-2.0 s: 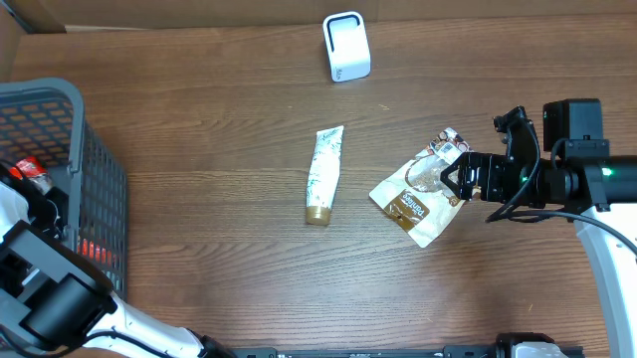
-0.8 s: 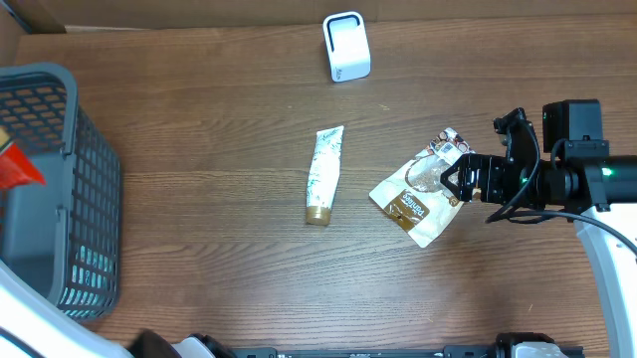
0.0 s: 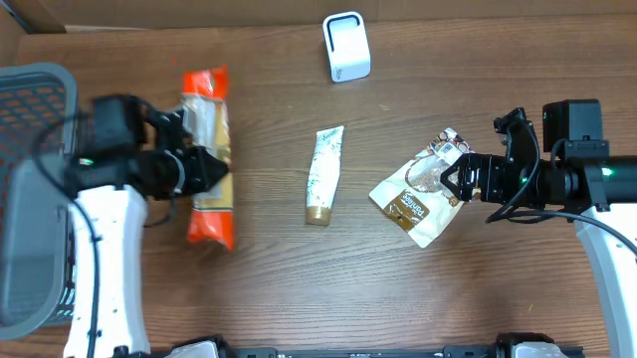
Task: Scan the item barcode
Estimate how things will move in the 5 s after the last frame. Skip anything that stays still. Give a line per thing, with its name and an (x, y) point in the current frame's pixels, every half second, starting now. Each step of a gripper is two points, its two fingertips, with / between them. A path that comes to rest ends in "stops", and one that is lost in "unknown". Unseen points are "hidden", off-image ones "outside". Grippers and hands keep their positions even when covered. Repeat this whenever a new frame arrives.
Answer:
spaghetti pack with orange ends: (208, 157) (270, 176) (283, 183) (291, 187) stops
robot's left gripper: (210, 169)/(214, 168) (268, 187)/(271, 186) (269, 187)/(311, 179) (172, 96)/(233, 83) outside/(13, 145) (40, 271)/(59, 217) (69, 302)/(85, 252) (66, 298)/(86, 251) (76, 294)/(93, 261) (84, 273)/(84, 273) (31, 244)/(31, 244)

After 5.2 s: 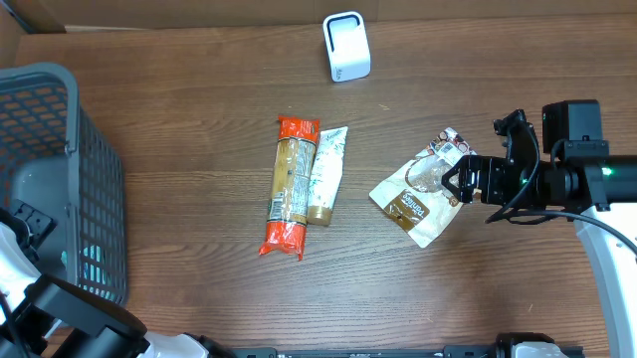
teal wipes packet: (86, 271) (84, 271) (80, 272) (51, 252) (23, 231) (8, 160) (87, 122) (216, 143) (315, 189) (352, 218) (351, 217)
robot's left gripper: (25, 251)/(39, 233) (57, 271)/(88, 241) (69, 277)/(101, 248) (83, 267)/(92, 258) (31, 235)/(39, 227) outside (82, 48)/(89, 44) (228, 114)/(235, 114) (341, 167)/(346, 168) (340, 193)/(387, 195) (300, 120)/(358, 122)

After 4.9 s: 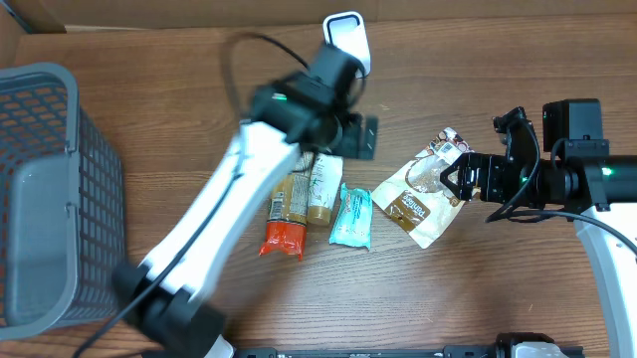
beige and brown food pouch: (432, 187) (432, 187) (432, 187) (432, 187) (432, 187) (432, 187) (431, 186) (430, 189) (430, 192) (441, 186) (445, 163)
robot's left gripper: (316, 142)/(369, 144) (209, 132)/(280, 130) (74, 174)/(139, 142) (61, 179)/(121, 145) stops
robot's right gripper: (443, 186)/(489, 187) (447, 180)/(486, 193) (452, 173)/(492, 191) (483, 177)/(514, 202) (463, 196)/(485, 219) (454, 194)/(474, 215) (432, 174)/(449, 189) (441, 184)/(444, 188) (441, 197)/(441, 197) (464, 186)/(464, 186) (454, 174)/(454, 174)

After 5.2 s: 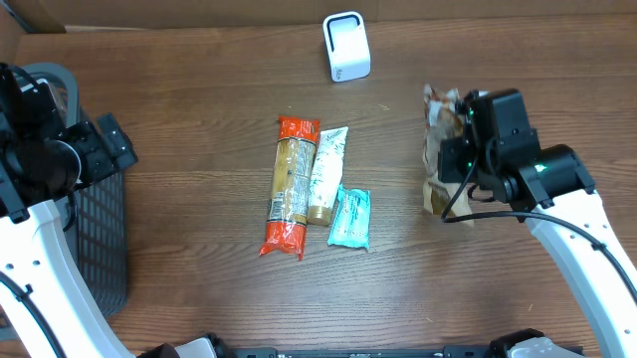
beige and brown food pouch: (446, 154) (403, 108) (404, 113) (403, 71) (383, 17) (380, 26) (378, 36) (377, 45) (381, 44) (456, 48) (557, 88)
robot's right gripper: (453, 159)/(453, 159) (411, 113)/(411, 113) (414, 125)/(414, 125) (419, 87)/(419, 87) (395, 22)/(395, 22) (386, 42)/(386, 42) (377, 44)/(377, 44) (376, 51)/(376, 51) (380, 52)/(380, 52) (463, 30)/(463, 30) (582, 85)/(582, 85)

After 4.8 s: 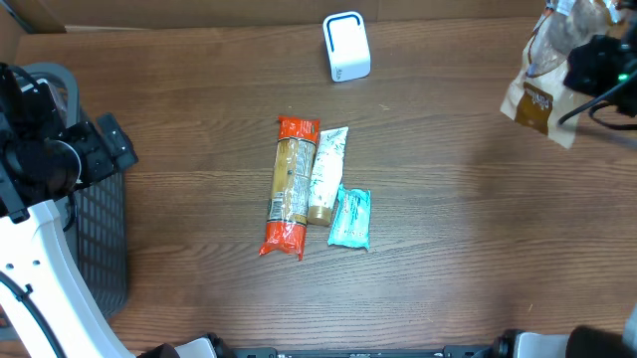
teal wipes packet: (350, 218) (350, 218) (350, 218) (350, 218) (350, 218) (348, 221) (353, 224) (367, 212) hidden (374, 225) (374, 225)
beige and brown food pouch: (560, 66) (551, 121) (542, 176) stops
robot's right gripper: (574, 61)/(574, 61) (563, 148)/(563, 148) (540, 171)/(553, 203) (467, 148)/(500, 167) (368, 193)/(392, 196) (363, 201)/(378, 203) (363, 209)/(363, 209) (407, 177)/(407, 177) (360, 220)/(392, 209) (386, 201)/(413, 197) (358, 206)/(382, 193)

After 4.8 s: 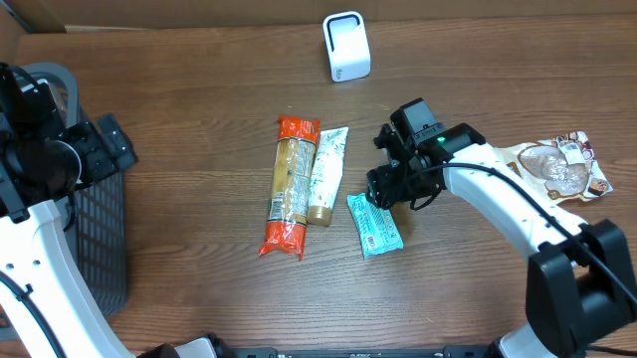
teal wipes packet: (374, 225) (374, 225) (370, 224) (367, 224) (367, 224) (369, 237) (369, 238) (369, 238) (369, 238) (367, 240) (361, 245)
robot's right gripper: (374, 203)/(403, 195) (334, 229)/(356, 211) (363, 202)/(394, 193) (382, 187)/(415, 190) (346, 253)/(376, 249) (360, 240)/(394, 234) (365, 220)/(401, 212) (378, 219)/(407, 206) (373, 229)/(391, 219) (372, 234)/(388, 229) (378, 242)/(379, 242)

